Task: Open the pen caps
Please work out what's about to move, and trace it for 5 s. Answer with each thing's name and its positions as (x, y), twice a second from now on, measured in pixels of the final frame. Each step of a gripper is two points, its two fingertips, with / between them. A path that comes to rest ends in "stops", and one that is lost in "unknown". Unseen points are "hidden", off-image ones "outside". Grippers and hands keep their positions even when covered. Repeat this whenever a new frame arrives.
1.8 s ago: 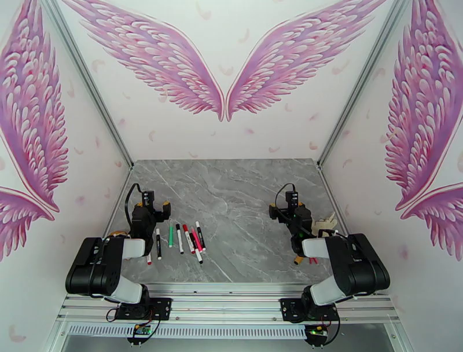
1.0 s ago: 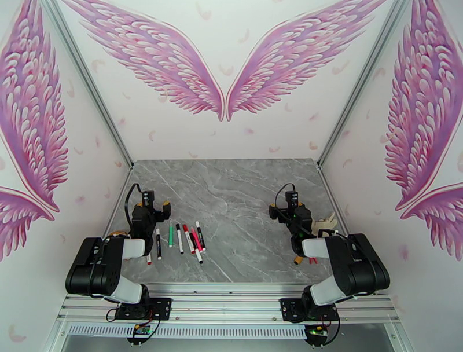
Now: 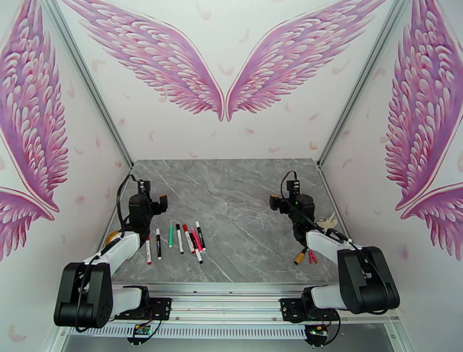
green highlighter pen: (171, 235) (171, 235) (171, 235) (171, 235) (174, 231) (179, 226) (183, 221) (211, 220) (230, 220) (234, 221) (234, 222)
clear pen cap: (171, 225) (171, 225) (171, 225) hidden hidden hidden (184, 207) (214, 207) (235, 207) (237, 208) hidden
left gripper: (135, 197)/(163, 196) (138, 210)/(165, 209) (146, 221)/(169, 221) (159, 230)/(176, 229) (168, 228)/(180, 228) (174, 223)/(183, 223) (181, 218)/(186, 218) (209, 218)/(214, 219) (228, 218)/(233, 220) (231, 219)/(236, 221) (232, 220)/(237, 223)
right gripper: (273, 196)/(302, 194) (263, 197)/(289, 193) (256, 200)/(280, 194) (255, 204)/(276, 197) (254, 206)/(273, 203) (253, 205)/(271, 208) (252, 205)/(268, 214) (244, 203)/(258, 211) (237, 202)/(251, 211) (237, 204)/(247, 212) (236, 205)/(243, 210)

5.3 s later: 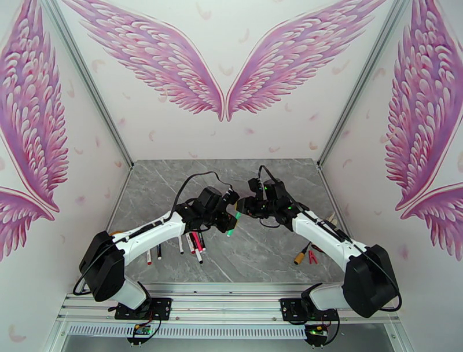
green highlighter pen: (234, 223) (234, 223) (232, 222) (230, 221) (225, 220) (219, 218) (212, 216) (204, 211) stops
left gripper: (232, 221)/(237, 223) (231, 222)/(236, 225) (229, 222)/(235, 225) (227, 221)/(234, 225) (222, 220)/(229, 224) (216, 218)/(222, 221) (209, 216)/(215, 218) (202, 212)/(208, 213) (199, 210)/(205, 211) stops
right gripper: (236, 205)/(242, 210) (236, 205)/(241, 210) (235, 205)/(240, 210) (234, 204)/(239, 209) (238, 203)/(243, 207) (246, 202)/(250, 205) (253, 201)/(257, 203) (259, 201)/(264, 203) (254, 200)/(258, 202) (247, 199)/(251, 201) (245, 201)/(250, 202)

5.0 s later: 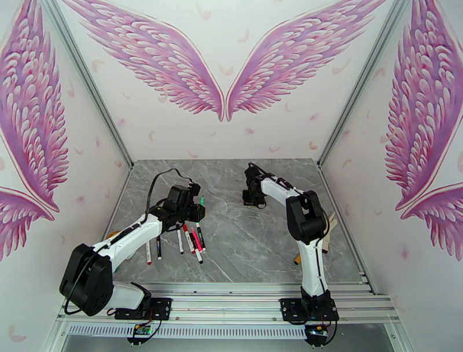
green highlighter pen: (201, 210) (200, 207) (198, 203) (194, 201) (189, 202) (189, 204) stops
left gripper: (198, 209)/(204, 210) (197, 206)/(202, 207) (196, 203)/(201, 203) (192, 200)/(197, 201) (187, 201)/(192, 202) (185, 202)/(193, 203) (180, 206)/(192, 207) (162, 221)/(177, 222) (151, 231)/(167, 232) (143, 237)/(159, 237) (144, 241)/(159, 240)
right gripper: (245, 201)/(250, 202) (244, 200)/(252, 201) (243, 199)/(253, 201) (241, 201)/(252, 205) (239, 206)/(250, 211) (239, 207)/(250, 211) (238, 208)/(250, 213) (234, 214)/(246, 219) (232, 216)/(244, 221) stops

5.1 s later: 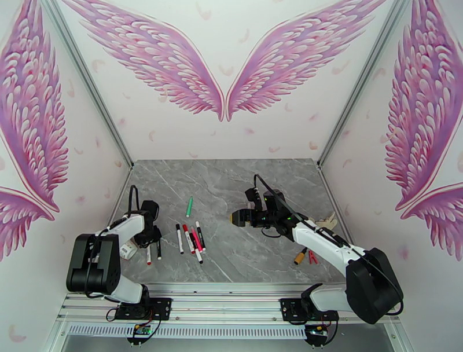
white marker with red end: (148, 250) (153, 247) (156, 245) (173, 235) (194, 223) (218, 228) (229, 230) stops
red marker cap: hidden hidden hidden hidden (195, 209) (223, 214) (236, 216) stops
left gripper: (145, 241)/(160, 240) (149, 239)/(157, 238) (151, 237)/(159, 235) (170, 227)/(177, 227) (192, 217)/(198, 217) (217, 220)/(223, 223) (229, 222)/(234, 225) (229, 224)/(234, 227) stops

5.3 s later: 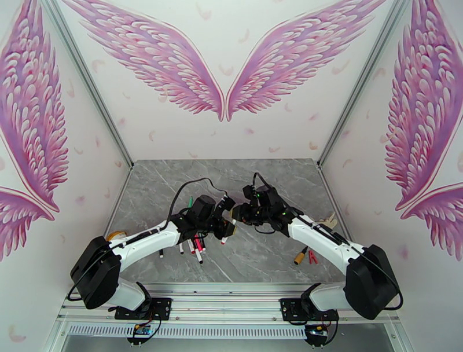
white marker with red end: (230, 229) (229, 230) (229, 230) (229, 230) (230, 229) (232, 227) (234, 227) (229, 232) (223, 231) (218, 227) (214, 224)
red marker cap: (237, 216) (235, 216) (235, 217) (235, 217) (236, 216) (240, 214) (242, 214) hidden hidden hidden (258, 206)
left gripper: (228, 226)/(234, 230) (227, 227)/(233, 231) (226, 227)/(232, 231) (226, 227)/(232, 231) (227, 226)/(234, 230) (229, 222)/(237, 228) (231, 221)/(239, 228) (228, 227)/(234, 232) (222, 228)/(228, 232) (216, 225)/(223, 227) (212, 223)/(219, 225)
right gripper: (232, 212)/(239, 217) (232, 212)/(238, 217) (231, 212)/(237, 217) (230, 212)/(237, 217) (231, 211)/(238, 216) (234, 208)/(241, 214) (237, 208)/(243, 214) (246, 202)/(251, 207) (252, 200)/(256, 203) (254, 202)/(259, 204) (255, 204)/(261, 205)

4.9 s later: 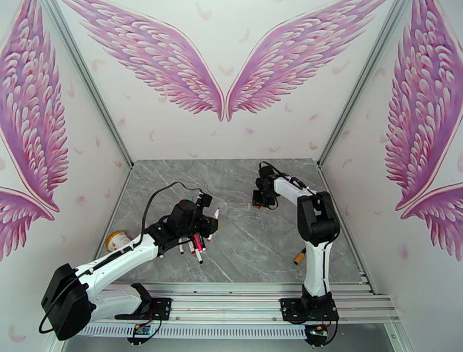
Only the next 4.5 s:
white marker with red end: (213, 224) (214, 226) (210, 221) (204, 214) (198, 208) (196, 206) stops
left gripper: (212, 222)/(218, 225) (213, 224)/(219, 226) (208, 219)/(215, 220) (202, 210)/(208, 212) (196, 207)/(201, 208) (193, 205)/(199, 206) (192, 207)/(201, 207) (181, 216)/(192, 216) (167, 228)/(180, 228) (153, 240)/(169, 240)
right gripper: (255, 204)/(261, 205) (251, 205)/(259, 207) (251, 205)/(261, 208) (251, 205)/(262, 208) (248, 206)/(260, 210) (245, 206)/(257, 211) (243, 207)/(256, 213) (239, 211)/(251, 217) (233, 216)/(244, 222) (226, 221)/(238, 227)

